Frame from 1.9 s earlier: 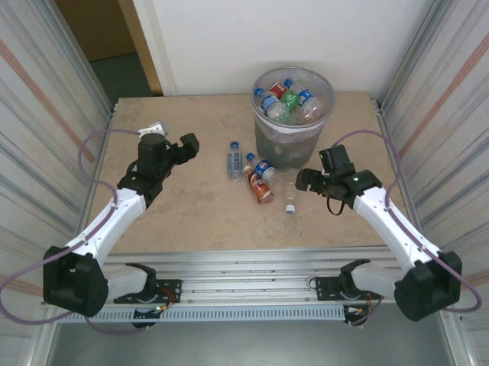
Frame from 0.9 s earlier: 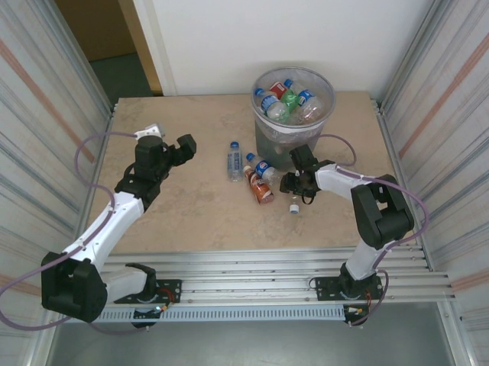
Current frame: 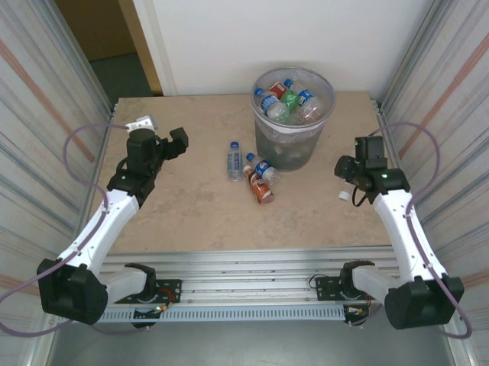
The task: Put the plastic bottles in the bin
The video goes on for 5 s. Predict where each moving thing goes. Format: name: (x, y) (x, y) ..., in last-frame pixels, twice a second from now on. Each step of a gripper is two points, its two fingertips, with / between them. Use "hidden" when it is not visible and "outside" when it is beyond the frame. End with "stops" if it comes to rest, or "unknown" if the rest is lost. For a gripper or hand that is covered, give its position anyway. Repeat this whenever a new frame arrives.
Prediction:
clear bottle with white cap: (349, 174) (349, 134) (350, 93) (336, 67) (313, 66) (309, 74) (306, 80) stops
robot's left gripper: (152, 141)/(179, 132) (139, 136)/(167, 126) (150, 139)/(176, 131) (165, 139)/(189, 133) (166, 139)/(189, 133) (166, 139)/(189, 132) (166, 138)/(189, 132) (166, 138)/(189, 132) (166, 137)/(190, 131) (177, 138)/(201, 133) (201, 147)/(225, 145)
robot's right gripper: (344, 166)/(359, 172) (367, 120)/(384, 126) (348, 88)/(364, 88) (328, 58)/(342, 53) (306, 66)/(319, 59) (300, 74)/(316, 63) (295, 78)/(311, 66) (285, 80)/(299, 69) (288, 78)/(301, 69) (289, 69)/(314, 57) (308, 107)/(338, 106)

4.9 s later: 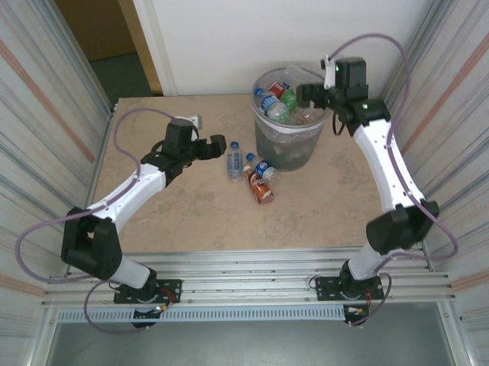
water bottle with pale blue label: (235, 162) (234, 162) (234, 162) (233, 162) (231, 161) (230, 139) (243, 94) (290, 78) (312, 92) (310, 97) (305, 102)
robot's left gripper: (197, 144)/(221, 141) (212, 155)/(236, 156) (214, 157)/(236, 158) (219, 159)/(240, 160) (222, 161)/(238, 164) (221, 153)/(231, 155) (229, 95)/(240, 98) (287, 84)/(297, 89) (304, 94)/(313, 100) (296, 91)/(313, 102) (294, 92)/(311, 104)
robot's right gripper: (303, 91)/(333, 88) (320, 156)/(349, 164) (322, 171)/(352, 178) (321, 167)/(351, 175) (328, 166)/(358, 175) (337, 163)/(367, 174) (337, 164)/(367, 175) (338, 164)/(367, 175) (337, 164)/(367, 175) (335, 158)/(365, 168) (335, 129)/(365, 138)

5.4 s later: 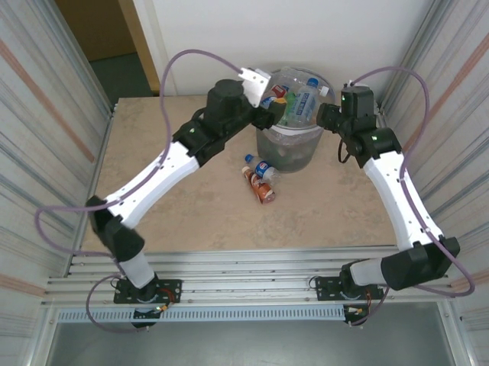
water bottle with pale blue label: (304, 102) (299, 102) (292, 104) stops
orange-brown labelled bottle: (259, 185) (259, 185) (259, 185) (259, 185) (259, 185) (253, 187) (242, 189) (231, 190) (221, 175) (223, 140) (257, 93)
bottle with blue and white label: (273, 108) (270, 101) (269, 96) (270, 96) (270, 96) (270, 96) (270, 96) (270, 96) (270, 96) (270, 96) hidden
robot's left gripper: (259, 88)/(282, 101) (222, 131)/(249, 137) (228, 151)/(250, 151) (236, 164)/(257, 163) (241, 178)/(264, 176) (241, 186)/(263, 186) (237, 193)/(253, 193) (228, 194)/(241, 195) (213, 180)/(227, 181) (209, 154)/(225, 156) (249, 100)/(264, 107)
robot's right gripper: (327, 111)/(348, 115) (312, 95)/(330, 97) (308, 103)/(324, 104) (310, 98)/(332, 99) (316, 113)/(347, 115) (316, 119)/(348, 121) (316, 121)/(348, 124) (316, 129)/(348, 132) (319, 140)/(350, 143) (328, 148)/(358, 155) (336, 154)/(365, 164)

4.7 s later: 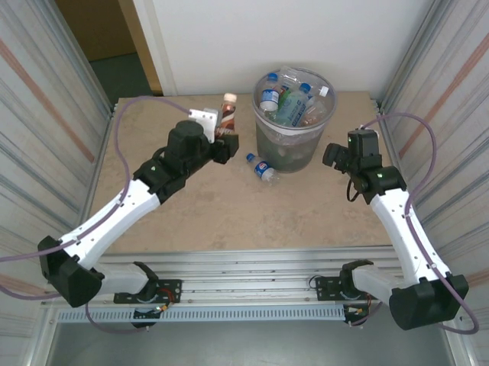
orange-brown labelled bottle: (226, 124) (272, 81) (288, 79) (284, 91) (283, 89) (285, 92) (287, 92) (282, 97) stops
robot's left gripper: (220, 132)/(236, 136) (268, 86)/(282, 94) (282, 86)/(294, 93) (275, 85)/(293, 94) (277, 83)/(289, 88) (279, 87)/(292, 92) (277, 88)/(294, 94) (271, 78)/(294, 87) (236, 93)/(260, 99) (175, 126)/(201, 121) (161, 137)/(186, 128)
robot's right gripper: (334, 152)/(363, 161) (337, 155)/(365, 165) (336, 156)/(364, 167) (333, 157)/(361, 168) (330, 158)/(358, 168) (330, 157)/(358, 167) (324, 157)/(352, 166) (305, 157)/(334, 160) (281, 169)/(308, 165) (259, 190)/(281, 177) (251, 181)/(267, 166)

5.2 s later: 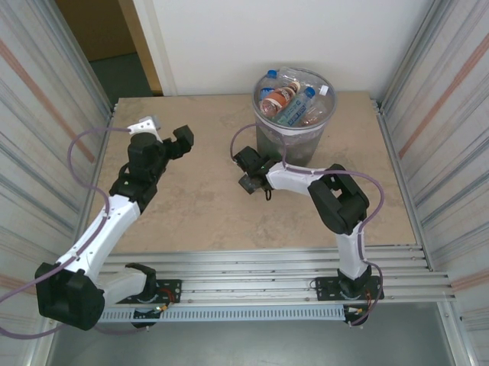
Pepsi bottle with blue cap: hidden hidden hidden hidden (274, 171) (294, 141) (314, 111) (320, 95) (311, 99) (312, 100) (315, 100)
robot's left gripper: (161, 138)/(185, 129) (160, 140)/(185, 131) (158, 142)/(183, 133) (154, 143)/(179, 133) (160, 142)/(185, 133) (194, 126)/(220, 127) (199, 124)/(226, 126) (202, 125)/(228, 127) (213, 120)/(239, 124) (217, 115)/(243, 118) (220, 112)/(246, 116)
robot's right gripper: (251, 180)/(266, 165) (248, 178)/(262, 164) (242, 184)/(252, 174) (237, 197)/(249, 189) (280, 196)/(296, 191) (340, 180)/(359, 181) (330, 125)/(347, 129) (312, 102)/(328, 107) (300, 103)/(324, 109) (307, 99)/(333, 106) (315, 98)/(329, 103)

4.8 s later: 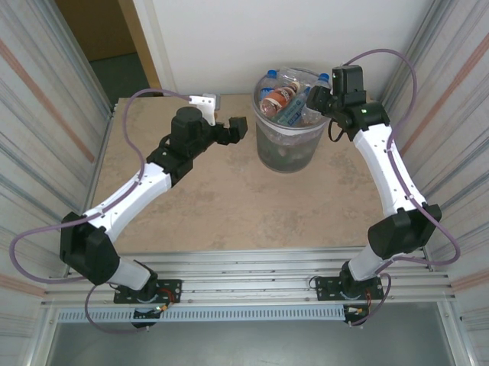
robot's left gripper: (218, 114)/(244, 118) (228, 104)/(254, 109) (236, 99)/(262, 105) (231, 111)/(257, 117) (216, 105)/(244, 112) (199, 112)/(228, 116) (152, 128)/(184, 127) (129, 177)/(160, 173) (131, 186)/(159, 182) (150, 178)/(176, 180) (152, 167)/(177, 170)
robot's right gripper: (315, 97)/(333, 103) (313, 101)/(326, 105) (313, 100)/(327, 105) (309, 100)/(328, 107) (309, 94)/(332, 102) (312, 93)/(337, 102) (325, 98)/(355, 106) (351, 162)/(382, 173) (341, 180)/(370, 185) (332, 173)/(358, 176) (328, 175)/(352, 177)

